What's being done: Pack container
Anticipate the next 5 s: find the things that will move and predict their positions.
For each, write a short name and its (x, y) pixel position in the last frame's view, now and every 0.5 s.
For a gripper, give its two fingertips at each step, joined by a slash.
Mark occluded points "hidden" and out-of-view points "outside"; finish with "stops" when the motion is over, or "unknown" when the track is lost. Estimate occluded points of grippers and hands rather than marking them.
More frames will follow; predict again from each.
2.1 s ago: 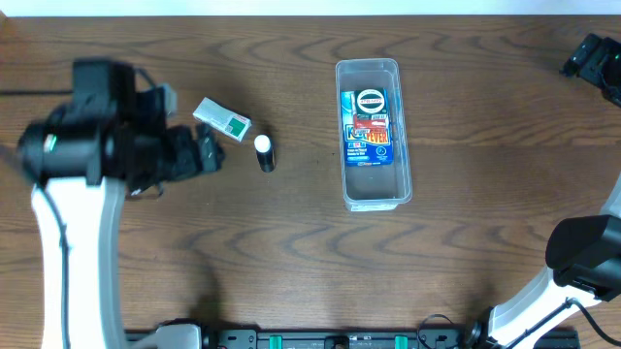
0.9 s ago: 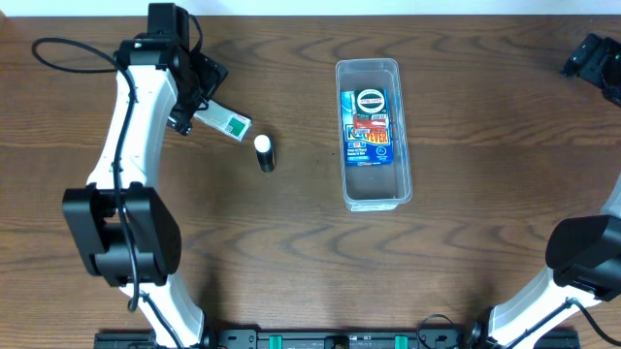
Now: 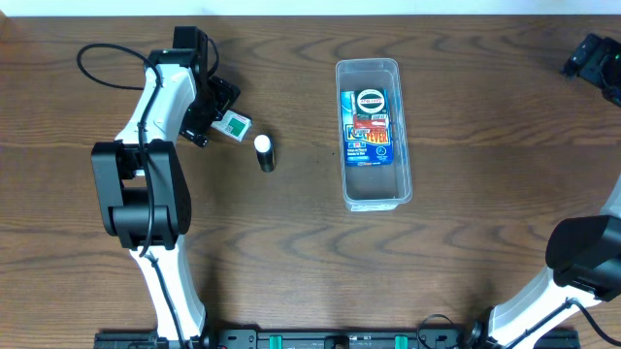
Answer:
robot's left gripper: (207, 137)/(232, 103) (207, 140)/(233, 107) (208, 143)/(233, 110) (207, 143)/(234, 111) (201, 138)/(234, 113) (201, 139)/(233, 114) (201, 143)/(234, 118) (201, 142)/(234, 117) (205, 141)/(230, 123) stops

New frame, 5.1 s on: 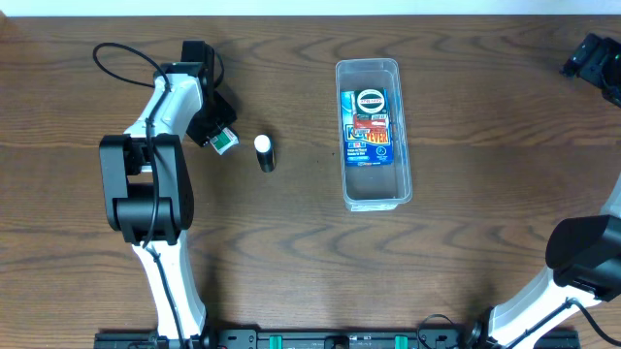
white and green box: (215, 129) (226, 116) (239, 101) (264, 98) (344, 140) (375, 159) (373, 162) (372, 165) (370, 169) (367, 174) (367, 174)
robot's left gripper: (209, 137)/(226, 124) (208, 138)/(225, 125) (184, 91)/(204, 75) (270, 92)/(296, 83) (365, 146)/(392, 146) (368, 158)/(393, 158) (365, 167)/(389, 168) (364, 170)/(388, 170) (359, 170)/(392, 170) (362, 165)/(398, 164) (362, 156)/(401, 162)

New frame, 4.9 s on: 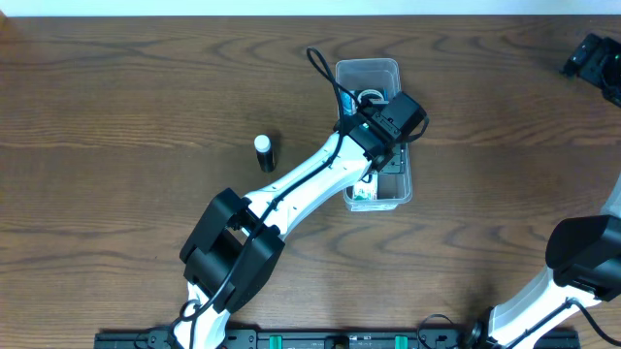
robot's left gripper: (363, 159)/(399, 162) (324, 121)/(368, 127) (233, 116)/(283, 110) (228, 130)/(272, 122) (242, 137)/(284, 132) (245, 153)/(286, 149) (245, 153)/(286, 150) (247, 154)/(285, 152) (249, 157)/(285, 154) (255, 156)/(279, 154) (260, 155)/(275, 154)

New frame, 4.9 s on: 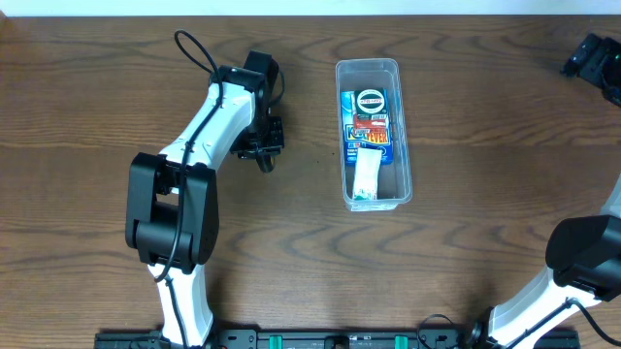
dark bottle with white cap: (262, 155) (261, 158) (266, 135) (286, 114) hidden hidden hidden hidden (382, 170) (385, 171) (388, 170)
robot's left gripper: (260, 155)/(275, 154) (259, 159)/(273, 158) (262, 136)/(277, 134) (332, 122)/(348, 120) (377, 152)/(394, 153) (382, 157)/(399, 158) (381, 166)/(397, 166) (385, 170)/(401, 171) (380, 175)/(396, 177) (379, 175)/(399, 177) (385, 167)/(412, 169)

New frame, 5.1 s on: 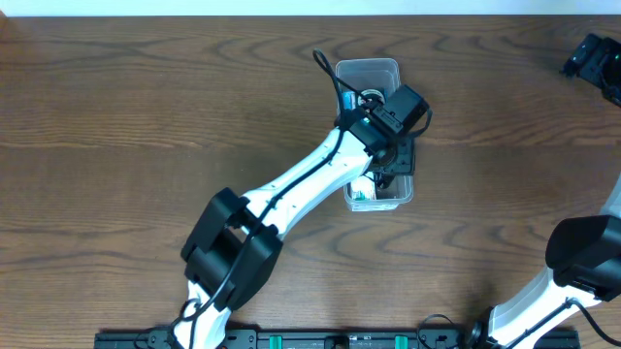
robot's left gripper: (385, 164)/(415, 167) (344, 133)/(393, 135) (245, 157)/(302, 161) (177, 245)/(239, 262) (159, 284)/(220, 303) (186, 236)/(244, 266) (184, 223)/(239, 243) (190, 204)/(244, 224) (182, 203)/(235, 217) (169, 203)/(223, 212) (167, 195)/(222, 204)

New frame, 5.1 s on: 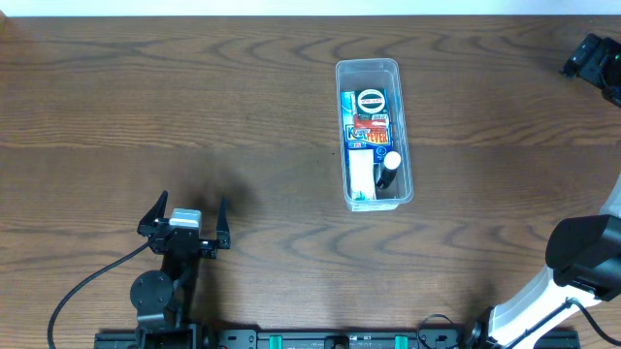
robot's right gripper: (574, 69)/outside (574, 69)/outside (574, 69)/outside (575, 68)/outside (614, 46)/outside (586, 153)/outside (509, 170)/(568, 183) (481, 181)/(536, 184) (472, 182)/(524, 184) (462, 192)/(514, 194) (460, 193)/(513, 193)

